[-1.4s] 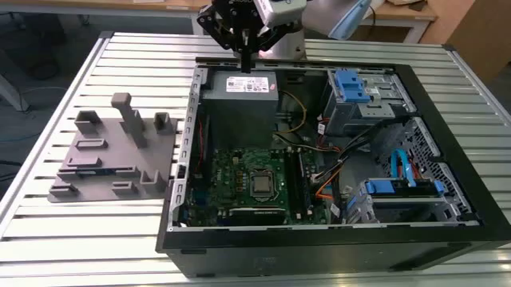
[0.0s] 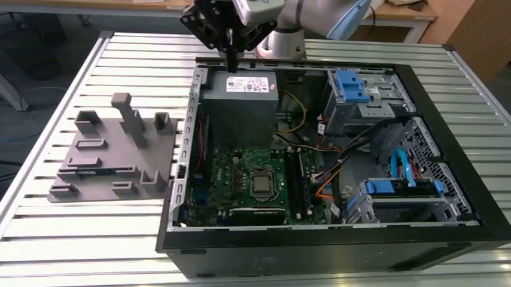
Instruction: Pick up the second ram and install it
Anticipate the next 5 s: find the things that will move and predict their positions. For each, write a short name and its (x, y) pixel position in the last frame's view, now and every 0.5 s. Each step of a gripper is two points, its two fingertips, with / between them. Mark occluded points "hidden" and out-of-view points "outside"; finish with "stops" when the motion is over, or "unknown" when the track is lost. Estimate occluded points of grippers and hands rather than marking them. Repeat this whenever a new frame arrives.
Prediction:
gripper: (233, 70)/(232, 70) (222, 70)/(221, 70) (213, 70)/(213, 70) (203, 70)/(202, 70) (190, 70)/(189, 70) (175, 71)/(174, 71) (160, 72)/(160, 72) (148, 73)/(148, 73) (138, 74)/(138, 74) (129, 75)/(129, 75) (119, 76)/(119, 76)

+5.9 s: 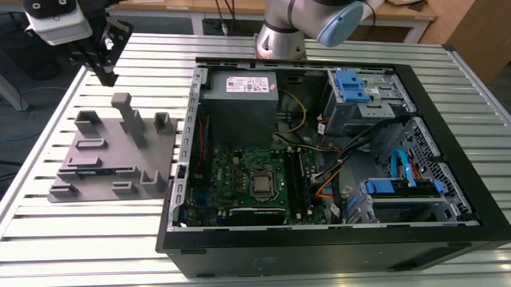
gripper: (112, 83)/(112, 83) (112, 88)/(112, 88) (111, 93)/(111, 92) (109, 97)/(108, 97) (108, 101)/(107, 101) (107, 106)/(106, 106) (105, 112)/(105, 112) (101, 119)/(101, 119) (98, 123)/(98, 123) (97, 128)/(97, 128) (96, 131)/(96, 131)

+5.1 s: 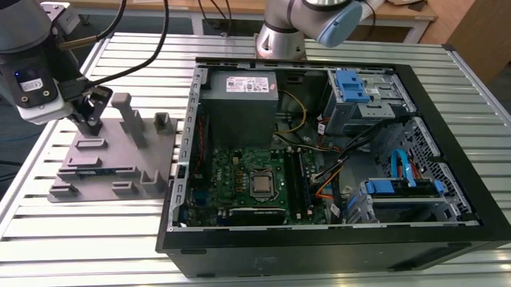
gripper: (96, 132)/(96, 132) (96, 135)/(95, 135) (95, 139)/(95, 138) (93, 142)/(93, 142) (91, 147)/(90, 147) (92, 152)/(92, 152) stops

